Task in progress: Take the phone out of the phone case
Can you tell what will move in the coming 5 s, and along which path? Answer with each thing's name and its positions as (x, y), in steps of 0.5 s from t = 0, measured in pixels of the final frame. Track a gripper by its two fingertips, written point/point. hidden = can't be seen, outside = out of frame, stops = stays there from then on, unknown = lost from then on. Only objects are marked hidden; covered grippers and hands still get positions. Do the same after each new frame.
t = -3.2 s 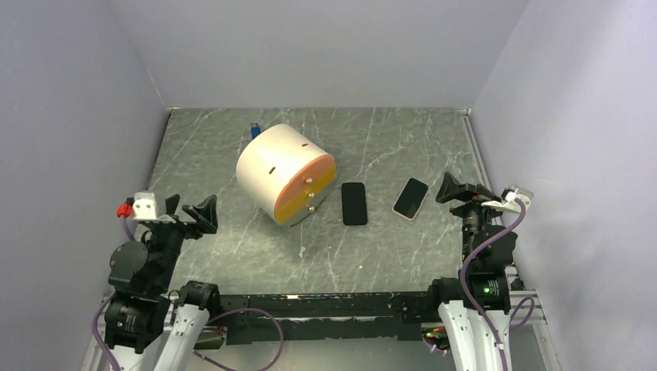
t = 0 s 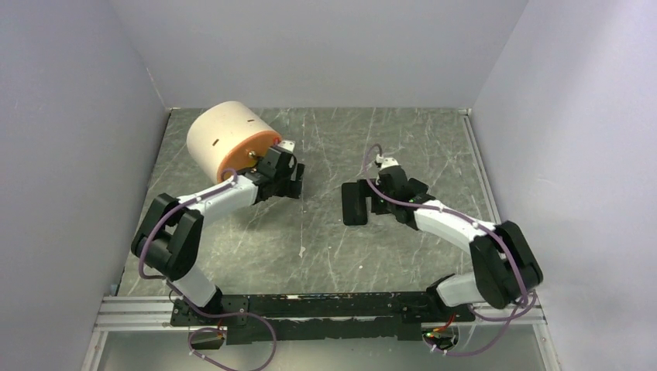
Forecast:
black phone: (354, 203) (354, 203) (354, 203) (354, 203) (353, 204) (348, 208) (335, 217) (322, 212) (318, 214) (316, 206) (307, 190)
black phone case: (354, 203) (354, 203) (354, 203) (354, 203) (353, 204) (348, 208) (335, 217) (322, 212) (318, 214) (316, 206) (307, 190)
robot's left gripper: (268, 185)/(294, 190) (249, 182)/(276, 183) (270, 178)/(296, 181) (262, 179)/(287, 180) (264, 183)/(289, 183) (274, 187)/(298, 185) (290, 198)/(310, 193) (303, 204)/(319, 198) (312, 203)/(321, 200) (315, 196)/(316, 196) (301, 182)/(302, 181)
robot's right gripper: (357, 205)/(384, 202) (340, 196)/(367, 193) (347, 202)/(374, 199) (340, 202)/(368, 199) (340, 205)/(366, 202) (337, 211)/(359, 208) (324, 218)/(343, 216) (312, 213)/(330, 210) (309, 215)/(325, 210) (311, 209)/(328, 202) (323, 202)/(342, 189)

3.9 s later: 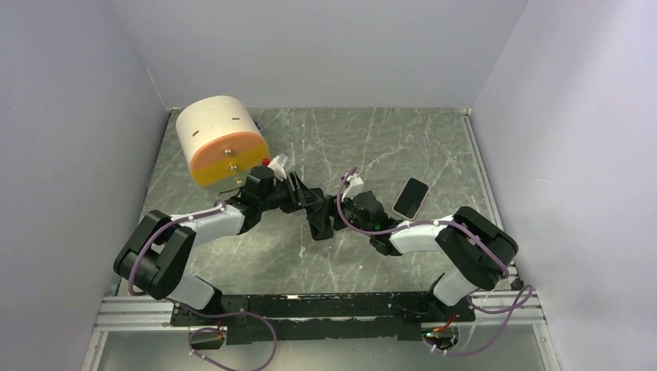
black phone: (318, 214) (317, 208) (307, 192) (303, 180) (296, 178) (293, 177) (293, 177) (294, 180) (289, 183) (289, 192) (288, 192)
black phone case: (318, 214) (317, 208) (307, 192) (303, 180) (296, 178) (293, 177) (293, 177) (294, 180) (289, 183) (289, 192) (288, 192)
robot's left gripper: (311, 203)/(320, 199) (316, 198)/(317, 197) (301, 183)/(303, 182) (296, 173)/(297, 172) (287, 171)/(288, 170) (283, 170)/(283, 169) (284, 170)/(284, 169) (288, 172)/(288, 171) (285, 172)/(286, 172) (287, 180)/(288, 181) (287, 181)/(287, 181)
robot's right gripper: (309, 215)/(325, 210) (311, 211)/(328, 204) (322, 201)/(341, 189) (316, 206)/(332, 191) (308, 209)/(320, 196) (303, 204)/(308, 194) (302, 207)/(304, 202) (304, 210)/(304, 209) (310, 227)/(313, 208) (305, 224)/(306, 208) (303, 223)/(302, 218)

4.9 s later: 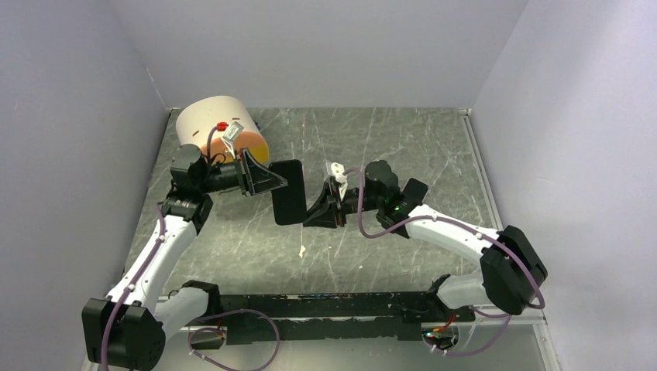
robot's right gripper: (303, 222)/(302, 218) (303, 224)/(302, 216) (300, 222)/(299, 216) (301, 221)/(299, 213) (299, 214)/(299, 214) (311, 220)/(310, 204) (310, 218)/(308, 200) (307, 217)/(305, 201) (305, 213)/(304, 202) (303, 210)/(302, 201) (299, 207)/(298, 199)

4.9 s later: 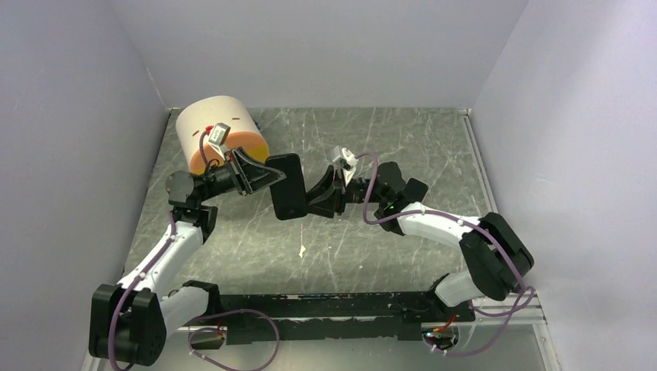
black phone: (286, 187) (291, 186) (297, 185) (302, 185) (313, 191) (315, 194) (316, 193) (315, 193) (317, 193) (311, 195) (296, 188)
black phone case: (286, 187) (291, 186) (297, 185) (302, 185) (313, 191) (315, 194) (316, 193) (316, 193) (318, 193) (317, 196) (317, 188)
robot's left gripper: (286, 173)/(286, 174) (289, 172)/(290, 172) (294, 172)/(295, 172) (282, 180)/(292, 176) (280, 178)/(296, 182) (295, 195)/(307, 213) (299, 191)/(308, 211) (306, 188)/(314, 205) (311, 195)/(313, 201) (306, 200)/(306, 201) (291, 195)/(291, 196)
robot's right gripper: (299, 208)/(299, 200) (298, 204)/(298, 199) (302, 203)/(303, 202) (307, 202)/(308, 202) (316, 207)/(318, 208) (318, 206)/(319, 208) (317, 204)/(319, 206) (315, 203)/(317, 205) (316, 201)/(317, 203) (311, 203)/(312, 205) (298, 198)/(300, 199)

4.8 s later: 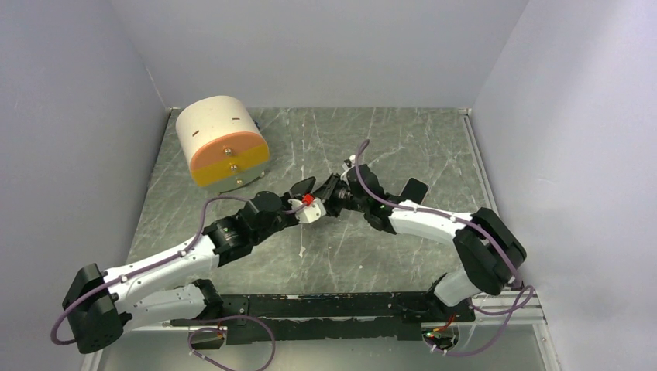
black phone: (300, 193) (286, 176) (284, 175) (284, 175) (287, 177) (296, 180) (310, 189) (311, 195) (304, 196) (320, 199) (329, 201)
black phone case: (314, 194) (324, 175) (321, 155) stops
robot's left gripper: (297, 200)/(297, 200) (283, 183)/(283, 184) (280, 183)/(280, 183) (279, 182)/(280, 183) (282, 184)/(282, 184) (288, 186)/(288, 187) (298, 195)/(299, 195) (302, 202)/(302, 203) (303, 208)/(304, 210) (296, 187)/(305, 206) (257, 164)/(284, 181)
robot's right gripper: (302, 201)/(304, 202) (324, 185)/(326, 187) (323, 167)/(325, 168) (323, 165)/(325, 166) (329, 155)/(345, 163) (329, 163)/(346, 176) (310, 183)/(322, 197) (301, 192)/(310, 204) (304, 197)/(304, 198) (325, 192)/(326, 193) (329, 207)/(330, 208)

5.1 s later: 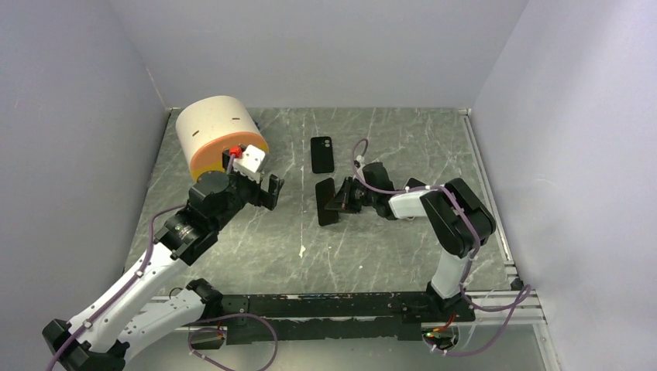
phone in pale pink case: (411, 198) (411, 198) (411, 198) (411, 198) (411, 198) (411, 198) (411, 198) (410, 198) (407, 198) (389, 203) (354, 200)
robot's left gripper: (253, 164)/(282, 180) (248, 164)/(277, 179) (247, 164)/(277, 178) (244, 163)/(274, 177) (236, 162)/(267, 173) (220, 171)/(252, 177) (214, 175)/(247, 179) (213, 175)/(246, 178) (215, 175)/(247, 179) (232, 180)/(262, 185) (256, 189)/(281, 191)
robot's right gripper: (326, 207)/(327, 207) (322, 206)/(324, 207) (324, 206)/(330, 208) (328, 200)/(343, 205) (347, 197)/(372, 201) (407, 183)/(433, 197) (403, 187)/(427, 202) (401, 191)/(425, 204) (400, 193)/(420, 202) (379, 198)/(401, 200) (343, 200)/(358, 185)

